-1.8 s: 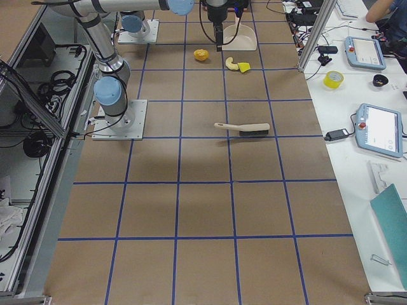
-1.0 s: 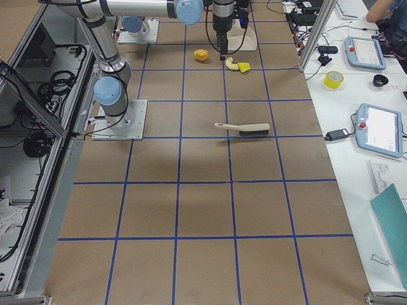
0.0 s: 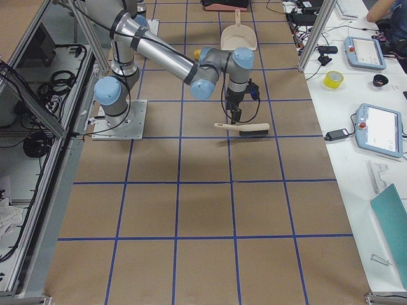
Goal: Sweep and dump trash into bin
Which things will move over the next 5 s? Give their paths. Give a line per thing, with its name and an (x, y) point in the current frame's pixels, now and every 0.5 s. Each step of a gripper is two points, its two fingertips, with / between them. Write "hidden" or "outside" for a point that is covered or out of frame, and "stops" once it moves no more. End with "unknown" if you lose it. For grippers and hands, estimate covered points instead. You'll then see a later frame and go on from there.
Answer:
beige hand brush with black bristles: (245, 129) (245, 129) (245, 129) (247, 128) (250, 113) (250, 92) (246, 78) (241, 72) (237, 66) (237, 59) (240, 50)
pale curved peel piece: hidden (231, 64) (231, 64) (231, 64) hidden hidden (231, 64) (230, 63) (229, 62) (228, 59) (227, 54)
robot's left gripper: outside/(227, 3) (246, 9)/(233, 11) (244, 15)/(232, 17) (243, 17)/(231, 19) (241, 19)/(232, 20) (241, 19)/(232, 20) (238, 20)/(234, 21) stops
robot's right gripper: (228, 108)/(233, 121) (224, 120)/(228, 133) (223, 126)/(225, 132) (225, 129)/(226, 133) (232, 115)/(233, 118) (229, 88)/(230, 91) (227, 74)/(228, 76) (222, 67)/(222, 69) (216, 57)/(215, 60) (218, 48)/(217, 50) (222, 36)/(221, 39)

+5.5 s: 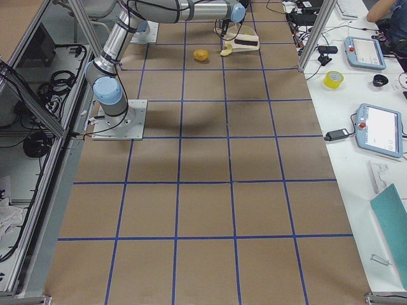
beige hand brush with black bristles: (243, 41) (237, 44) (231, 47) (228, 46) (229, 42) (223, 47) (216, 54) (209, 62) (209, 58) (213, 50) (216, 43)
beige dustpan: (241, 37) (236, 37) (231, 36) (228, 36) (225, 35) (220, 35) (215, 35) (210, 36) stops
yellow sponge piece: hidden hidden hidden (233, 35) (231, 34) (227, 35) (222, 36) (216, 38) stops
pale curved peel piece: (226, 50) (223, 45) (220, 39) (218, 35) (216, 34) (213, 35) (208, 37) (203, 38) stops
orange-yellow lump: (201, 55) (201, 55) (201, 55) (201, 55) (201, 55) (201, 55) (201, 55) (202, 55) (205, 50) (209, 43) (213, 38)
robot's left gripper: (238, 21)/(233, 21) (233, 20)/(229, 20) (228, 18)/(224, 18) (227, 17)/(223, 17) (226, 16)/(221, 16) (221, 15)/(216, 15) (213, 17)/(208, 17) (209, 19)/(205, 19) stops
robot's right gripper: (223, 34)/(222, 37) (217, 42)/(216, 45) (209, 45)/(208, 47) (208, 36)/(207, 38) (211, 32)/(210, 35) (215, 37)/(214, 40) (203, 45)/(202, 48) (187, 55)/(186, 57) (184, 53)/(183, 55) (191, 44)/(190, 46) (198, 37)/(197, 40)

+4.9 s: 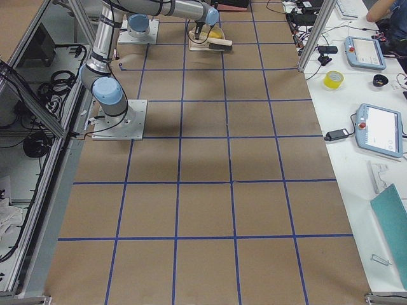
beige hand brush with black bristles: (216, 43) (219, 43) (225, 44) (236, 52) (245, 74) (255, 97) (258, 113) (254, 121) (250, 129) stops
robot's left gripper: (209, 19)/(205, 19) (210, 19)/(206, 19) (211, 20)/(206, 20) (212, 16)/(208, 17) (214, 2)/(209, 2) outside outside outside outside outside outside
robot's right gripper: (198, 37)/(197, 40) (199, 38)/(198, 41) (204, 40)/(203, 42) (214, 45)/(214, 47) (224, 64)/(224, 66) (234, 94)/(234, 97) (240, 120)/(241, 123) (233, 129)/(234, 133) (228, 128)/(229, 132) (228, 128)/(228, 132) (232, 125)/(233, 135)

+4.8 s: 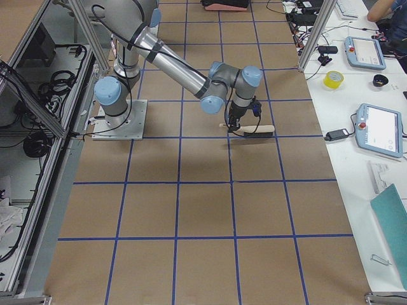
beige dustpan: hidden hidden hidden hidden hidden hidden hidden hidden (250, 4) (248, 17) (245, 26)
robot's left gripper: outside outside outside outside outside outside outside outside outside (247, 5)/(242, 6) (243, 13)/(238, 13)
robot's right gripper: (229, 128)/(230, 132) (233, 124)/(235, 136) (239, 120)/(242, 133) (246, 110)/(252, 123) (244, 75)/(249, 87) (226, 46)/(229, 57) (218, 36)/(220, 47) stops

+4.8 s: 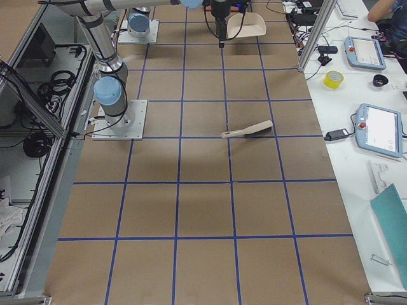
beige dustpan: (246, 24) (243, 28) (242, 32) (241, 34) stops
robot's left gripper: (245, 11)/(240, 12) (243, 14)/(238, 14) (243, 17)/(238, 17) (243, 21)/(238, 21) (246, 18)/(236, 18) (249, 7)/(238, 10) outside/(231, 0) outside outside outside outside

